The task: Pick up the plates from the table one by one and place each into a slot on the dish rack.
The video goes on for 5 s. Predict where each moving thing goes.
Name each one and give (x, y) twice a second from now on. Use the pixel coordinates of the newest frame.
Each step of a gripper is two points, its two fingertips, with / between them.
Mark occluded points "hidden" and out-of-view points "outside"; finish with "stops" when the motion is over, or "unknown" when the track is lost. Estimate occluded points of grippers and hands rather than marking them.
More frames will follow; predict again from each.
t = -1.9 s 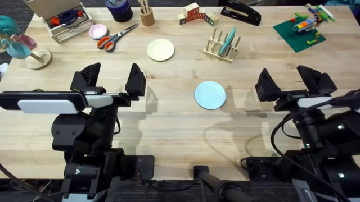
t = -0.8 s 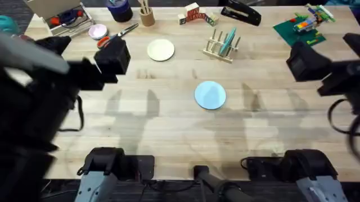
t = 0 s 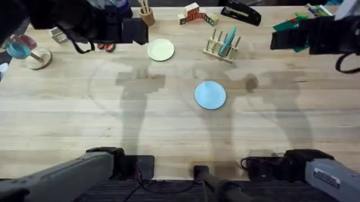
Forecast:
robot's left gripper: (109, 41)/(139, 39) (119, 39)/(134, 38) (133, 19)/(133, 19) (148, 28)/(148, 28) (152, 41)/(152, 41) (154, 50)/(154, 50) stops
robot's right gripper: (276, 44)/(311, 43) (275, 43)/(310, 42) (275, 43)/(310, 42) (275, 44)/(310, 42) (275, 44)/(310, 42) (275, 44)/(310, 42) (275, 44)/(310, 42) (275, 44)/(310, 43) (275, 44)/(310, 43) (260, 32)/(291, 32) (222, 21)/(250, 21)

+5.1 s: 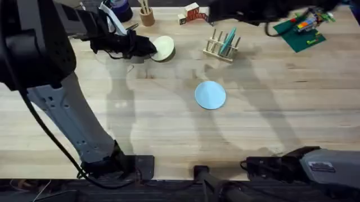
cream plate: (161, 48) (161, 48) (161, 48) (161, 48) (162, 47) (166, 42) (170, 36) (191, 32) (215, 29) (239, 27) (246, 19)
robot's left gripper: (155, 49)/(155, 49) (155, 49)/(155, 49) (155, 49)/(155, 49) (155, 49)/(155, 49) (155, 49)/(155, 49) (154, 49)/(154, 49) (149, 49)/(149, 49) (148, 28)/(148, 28) (148, 32)/(148, 32) (129, 21)/(162, 34) (129, 21)/(162, 34)
robot's right gripper: (213, 19)/(240, 18) (175, 23)/(199, 23) (162, 31)/(183, 34) (158, 36)/(178, 42) (161, 45)/(168, 47) (165, 44)/(166, 44) (170, 36)/(170, 36) (199, 27)/(199, 27) (236, 18)/(236, 18) (254, 11)/(254, 11) (258, 5)/(258, 5)

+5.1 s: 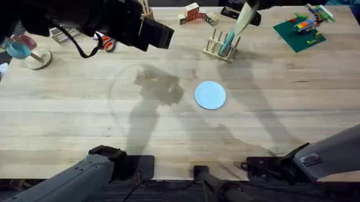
cream plate: (246, 17) (239, 19) (236, 22) (232, 27) (227, 32) (226, 35) (224, 37) (224, 37) (223, 38) stops
robot's right gripper: (258, 3)/(258, 3) (251, 4)/(251, 4) (245, 13)/(245, 13) (240, 18)/(240, 18) (232, 22)/(232, 22) (232, 26)/(232, 26) (230, 28)/(230, 28) (229, 28)/(231, 28) (227, 28)/(230, 29) (234, 12)/(240, 14) outside/(287, 2)

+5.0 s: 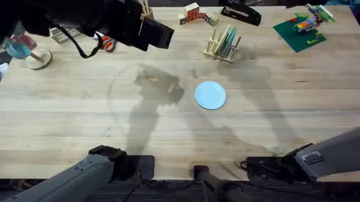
robot's left gripper: (129, 21)/(162, 34) (129, 27)/(161, 40) (129, 32)/(161, 44) (158, 49)/(159, 49) (183, 58)/(183, 58) (192, 76)/(192, 76) (205, 83)/(205, 83) (207, 86)/(207, 86) (206, 88)/(206, 88) (206, 89)/(206, 89) (204, 91)/(204, 91)
robot's right gripper: outside/(290, 2) (267, 22)/(314, 21) (257, 68)/(295, 68) stops

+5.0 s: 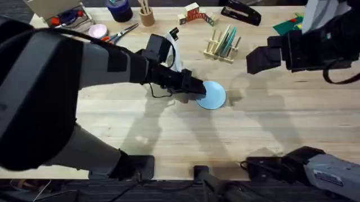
robot's right gripper: (256, 70)/(293, 68) (256, 70)/(293, 68) (256, 70)/(293, 68) (256, 70)/(293, 68) (249, 74)/(284, 73) (232, 87)/(259, 89) (222, 89)/(242, 96) (216, 87)/(234, 96) (213, 86)/(229, 96) (212, 88)/(223, 95) (217, 91)/(220, 93)

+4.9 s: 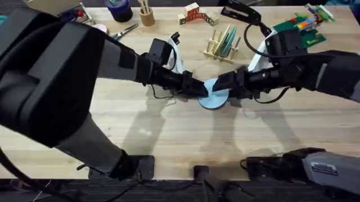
light blue plate: (213, 93) (212, 93) (212, 93) (221, 92) (242, 76) (260, 58) (267, 36) (257, 21) (245, 19) (245, 24) (247, 29)
robot's left gripper: (207, 93)/(207, 93) (206, 93)/(206, 93) (206, 93)/(206, 93) (200, 89)/(200, 89) (179, 81)/(179, 81) (166, 58)/(166, 58) (151, 39)/(178, 54) stops
robot's right gripper: (214, 90)/(221, 94) (219, 92)/(219, 92) (219, 91)/(219, 91) (227, 93)/(227, 93) (250, 74)/(250, 74) (279, 56)/(279, 56) (280, 29)/(280, 29) (271, 12)/(271, 12) (256, 10)/(256, 10) (259, 12)/(259, 13) (268, 15)/(268, 15)

